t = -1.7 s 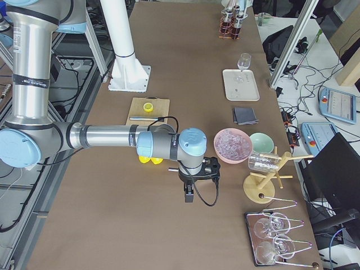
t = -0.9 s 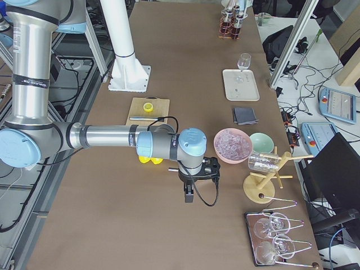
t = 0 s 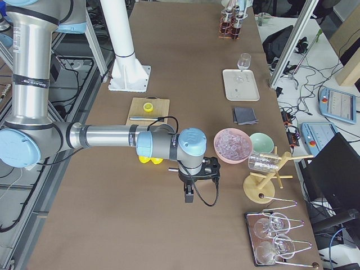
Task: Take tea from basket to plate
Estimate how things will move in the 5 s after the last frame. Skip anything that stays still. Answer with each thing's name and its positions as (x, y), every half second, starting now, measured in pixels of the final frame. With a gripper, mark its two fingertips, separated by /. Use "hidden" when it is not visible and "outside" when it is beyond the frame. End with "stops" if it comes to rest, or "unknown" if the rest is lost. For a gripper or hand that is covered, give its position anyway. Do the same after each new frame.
copper wire basket: (230, 26) (227, 21) (224, 17) (224, 20) (222, 29) (218, 37) (214, 45) (203, 55) (195, 64) (194, 67) (193, 69)
tea bottle with white cap: (236, 26) (234, 22) (232, 18) (232, 20) (231, 28) (228, 38) (223, 47) (213, 58) (204, 67) (202, 70) (201, 72)
left gripper: (189, 202)/(189, 199) (189, 202)/(189, 199) (188, 202)/(188, 199) (188, 202)/(188, 199) (194, 195)/(194, 192) (204, 181)/(203, 178) (214, 165)/(213, 163) (225, 129)/(222, 130) (232, 99)/(229, 102) (230, 88)/(227, 90) (227, 77)/(224, 79)
right gripper: outside outside outside outside outside outside (216, 9)/(219, 9) (207, 19)/(211, 19) (200, 28)/(204, 28) (198, 31)/(202, 31) (197, 33)/(200, 33)

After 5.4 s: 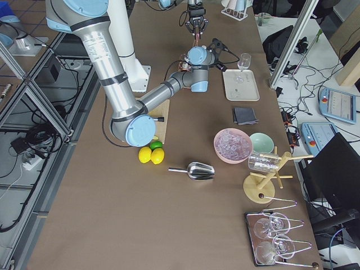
copper wire basket: (193, 71) (193, 72) (192, 73) (192, 73) (193, 73) (193, 72) (194, 72) (195, 73) (199, 65) (203, 54) (208, 43)
tea bottle with white cap: (200, 74) (199, 75) (199, 75) (199, 74) (200, 74) (202, 72) (209, 67) (219, 59) (229, 62) (238, 68) (247, 75)
left gripper: (226, 69)/(222, 71) (217, 66)/(213, 68) (210, 64)/(204, 65) (207, 64)/(202, 63) (207, 63)/(201, 61) (209, 61)/(204, 59) (217, 54)/(212, 53) (228, 45)/(223, 43) (238, 48)/(233, 47) (247, 55)/(242, 54) (255, 62)/(250, 60)
right gripper: (195, 35)/(199, 35) (195, 36)/(199, 36) (195, 36)/(199, 36) (195, 36)/(199, 36) (195, 36)/(199, 36) (195, 36)/(199, 36) (195, 35)/(199, 35) (195, 35)/(199, 35) (200, 27)/(204, 27) (207, 15)/(210, 15) (213, 5)/(217, 5)

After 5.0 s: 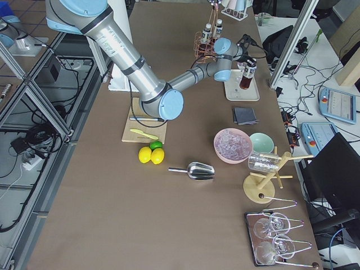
copper wire basket: (207, 43) (214, 35) (220, 29) (224, 26) (228, 24) stops
left gripper: (255, 62)/(250, 60) (253, 65)/(248, 64) (252, 67)/(247, 65) (254, 65)/(248, 64) (256, 64)/(250, 63) (255, 69)/(249, 69) (244, 94)/(239, 94) (219, 135)/(216, 135) (191, 175)/(190, 174) (174, 198)/(174, 194) (176, 198)/(176, 194)

